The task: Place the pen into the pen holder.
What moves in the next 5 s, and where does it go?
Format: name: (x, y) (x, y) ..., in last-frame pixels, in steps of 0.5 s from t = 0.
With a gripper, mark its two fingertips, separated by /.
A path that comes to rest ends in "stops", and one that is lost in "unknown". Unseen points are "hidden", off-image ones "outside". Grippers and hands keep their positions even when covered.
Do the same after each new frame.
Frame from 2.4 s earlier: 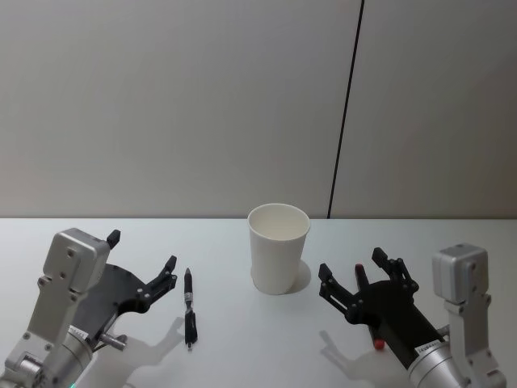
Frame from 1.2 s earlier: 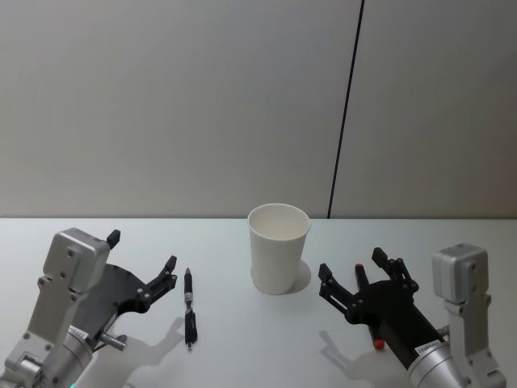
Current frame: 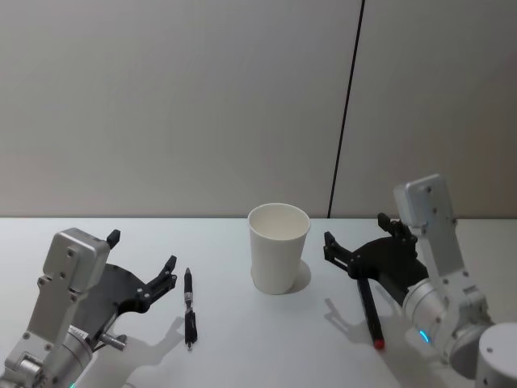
robot's right gripper: (329, 234)/(381, 215) (349, 228)/(400, 216) (357, 243)/(409, 238) (358, 256)/(410, 250) (349, 270)/(399, 263) (342, 281)/(392, 275) (337, 286)/(385, 280) (336, 288)/(379, 282) (340, 288)/(374, 284) (342, 289)/(372, 285) (345, 289)/(370, 286)

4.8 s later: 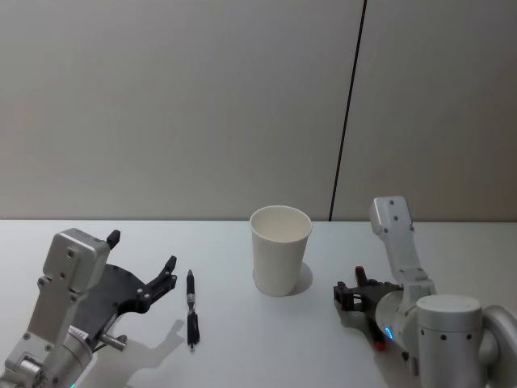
black marker with red ends: (369, 306) (368, 307) (368, 309) (367, 309) (366, 309) (367, 303) (374, 272) (379, 240) (375, 205) (371, 170) (326, 174)
robot's right gripper: (344, 289)/(371, 285) (346, 289)/(369, 286) (349, 289)/(366, 287) (351, 289)/(364, 287) (353, 289)/(363, 288) (352, 287)/(363, 286) (359, 257)/(370, 256) (370, 212)/(381, 211) (372, 163)/(384, 162) (362, 139)/(374, 138) (312, 146)/(324, 144)

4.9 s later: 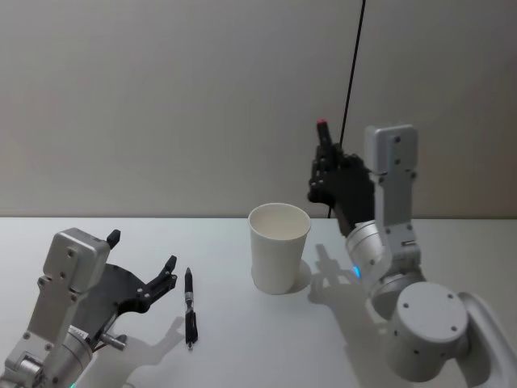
black marker with red ends: (333, 178) (310, 165) (295, 170) (279, 175) (274, 184) (275, 193) (278, 202) (279, 219) (278, 230) stops
robot's right gripper: (322, 148)/(334, 146) (298, 134)/(311, 131) (284, 140)/(296, 138) (264, 145)/(276, 143) (259, 155)/(271, 152) (262, 165)/(273, 162) (264, 176)/(275, 173) (269, 180)/(281, 176) (258, 183)/(293, 174) (257, 173)/(309, 160) (304, 150)/(357, 138)

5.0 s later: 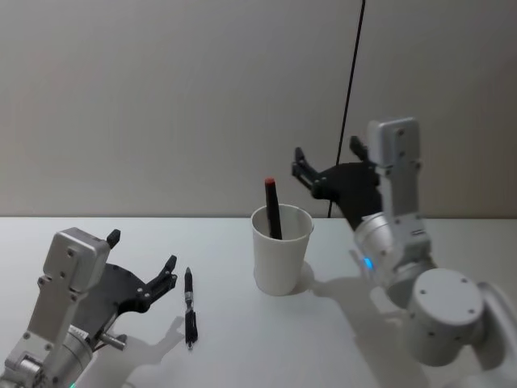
robot's left gripper: (116, 231)/(170, 257) (116, 231)/(170, 257) (116, 231)/(170, 257) (116, 231)/(170, 257) (116, 231)/(170, 257) (120, 236)/(173, 261) (136, 266)/(186, 289) (161, 288)/(206, 313) (171, 291)/(214, 318) (170, 288)/(214, 313) (165, 265)/(212, 287)
robot's right gripper: (299, 149)/(353, 137) (359, 182)/(412, 168) (351, 201)/(404, 186) (335, 239)/(387, 223) (325, 266)/(377, 249) stops

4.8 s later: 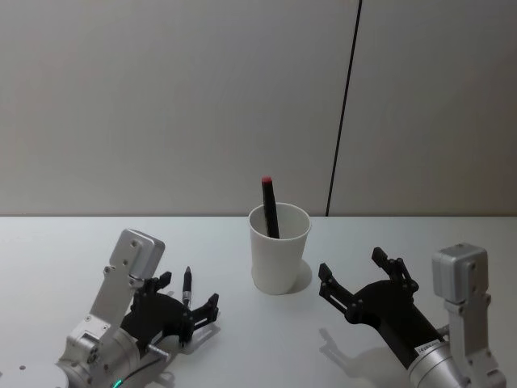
robot's left gripper: (168, 275)/(213, 298) (163, 262)/(210, 283) (162, 273)/(209, 293) (163, 283)/(210, 303) (164, 292)/(210, 311) (163, 298)/(209, 316) (166, 300)/(204, 316) (168, 302)/(202, 316) (171, 303)/(200, 315) (173, 305)/(198, 315) (175, 306)/(195, 314)

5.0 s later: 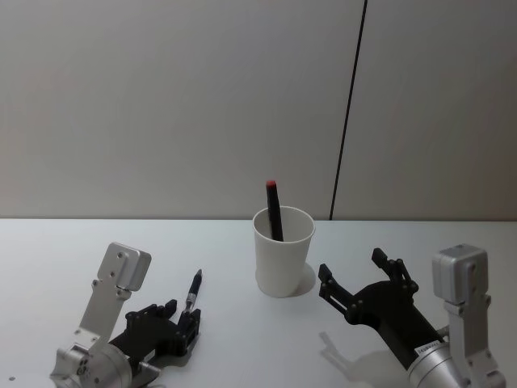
black and silver ballpoint pen: (187, 309) (186, 308) (188, 307) (191, 306) (189, 304) (182, 295) (163, 258) (170, 218) (195, 197) (206, 189) (209, 186)
robot's left gripper: (175, 306)/(195, 314) (177, 307)/(193, 314) (179, 308)/(190, 313) (180, 309)/(189, 313) (179, 309)/(188, 313) (170, 298)/(179, 301) (146, 260)/(156, 263) (156, 220)/(167, 225) (184, 197)/(194, 203) (192, 191)/(202, 197) (194, 189)/(204, 195)
robot's right gripper: (325, 266)/(377, 250) (325, 266)/(377, 250) (325, 266)/(377, 250) (325, 266)/(377, 250) (325, 266)/(377, 250) (325, 266)/(377, 250) (325, 266)/(377, 250) (325, 266)/(377, 250) (324, 267)/(377, 250) (316, 263)/(365, 251) (292, 247)/(335, 242)

